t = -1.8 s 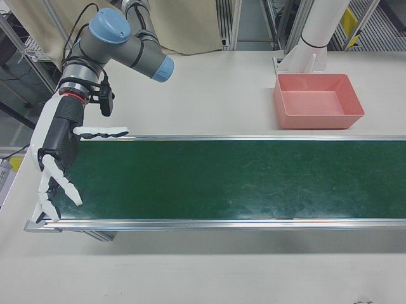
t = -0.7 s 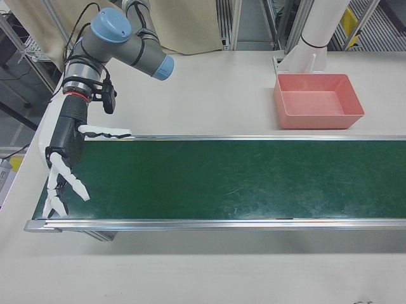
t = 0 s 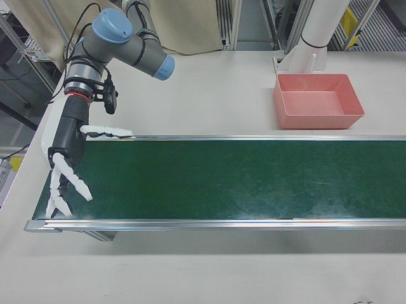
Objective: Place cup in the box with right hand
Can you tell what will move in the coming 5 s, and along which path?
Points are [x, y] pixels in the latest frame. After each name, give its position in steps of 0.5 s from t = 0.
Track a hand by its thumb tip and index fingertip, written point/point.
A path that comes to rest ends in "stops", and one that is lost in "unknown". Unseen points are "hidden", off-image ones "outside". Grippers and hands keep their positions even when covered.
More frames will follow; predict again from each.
five-fingered robot hand: [133, 135]/[91, 200] [134, 134]/[92, 200] [135, 132]/[93, 201] [136, 132]/[95, 201] [133, 139]/[97, 201] [127, 152]/[101, 200] [120, 165]/[104, 198] [122, 168]/[111, 196] [126, 170]/[118, 194] [125, 170]/[123, 194] [120, 170]/[127, 194]

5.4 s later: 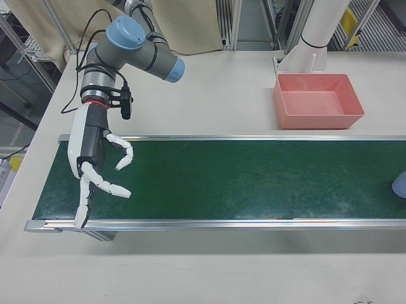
blue plastic cup: [405, 182] [395, 179] [376, 179] [357, 179] [336, 178] [313, 178] [291, 178] [271, 178] [249, 178] [224, 178] [202, 178]
five-fingered robot hand: [116, 169]/[130, 195] [122, 171]/[133, 196] [139, 155]/[133, 201] [156, 139]/[132, 207] [162, 139]/[133, 210] [163, 145]/[134, 213] [162, 153]/[136, 214] [152, 175]/[144, 207] [155, 183]/[151, 208] [174, 170]/[162, 213] [195, 149]/[183, 210]

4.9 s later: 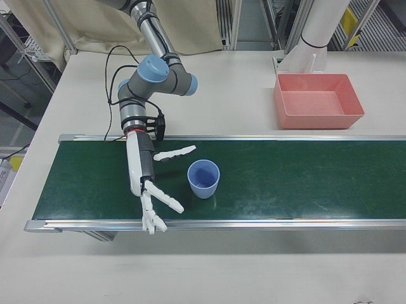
blue plastic cup: [204, 179] [194, 175] [184, 172] [216, 139] [254, 102] [288, 85] [320, 73] [314, 82] [304, 93] [295, 103] [292, 100]
five-fingered robot hand: [195, 148]/[182, 212] [191, 154]/[189, 201] [186, 160]/[196, 191] [219, 131]/[234, 155] [257, 98]/[276, 116] [289, 82]/[306, 97] [319, 72]/[332, 82] [320, 76]/[335, 86] [318, 82]/[335, 91] [315, 86]/[335, 95] [315, 71]/[337, 76]

